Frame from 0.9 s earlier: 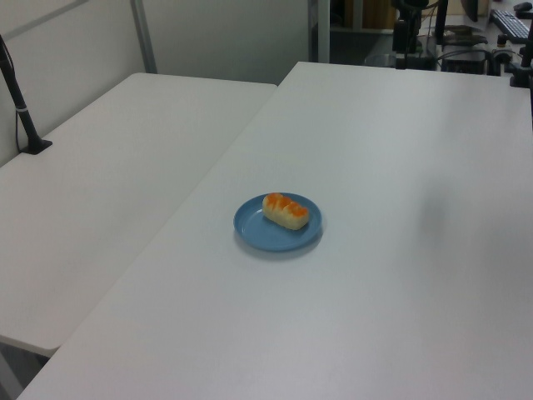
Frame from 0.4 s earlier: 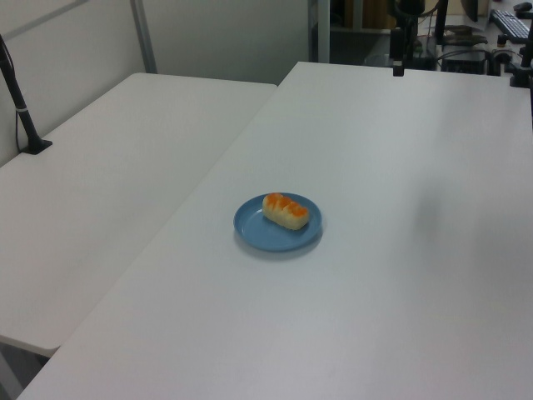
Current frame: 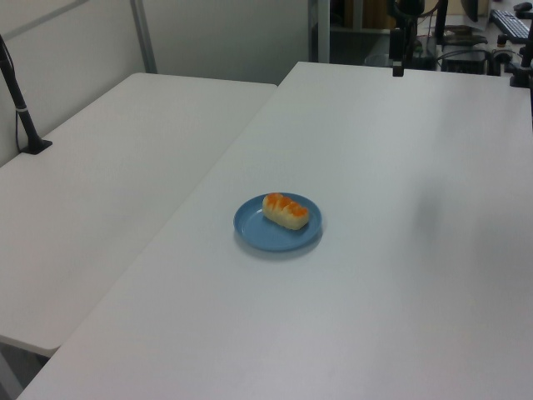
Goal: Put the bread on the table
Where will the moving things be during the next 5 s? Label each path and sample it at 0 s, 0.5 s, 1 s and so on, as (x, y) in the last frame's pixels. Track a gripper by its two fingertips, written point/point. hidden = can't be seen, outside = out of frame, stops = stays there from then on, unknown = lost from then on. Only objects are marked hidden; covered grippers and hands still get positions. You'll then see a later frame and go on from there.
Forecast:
bread roll with orange top: (286, 211) (286, 211) (286, 211) (286, 211) (286, 211) (286, 211) (285, 212) (279, 204) (289, 155) (359, 170) (376, 237)
gripper: (407, 61)/(398, 77) (407, 61)/(398, 77) (407, 62)/(398, 78) (403, 65)/(394, 81) (355, 93)/(333, 106) (313, 158)/(285, 172) (300, 203)/(273, 218) (290, 214)/(272, 224) (297, 157)/(283, 167) (373, 167)/(367, 181) (380, 240)/(374, 262)

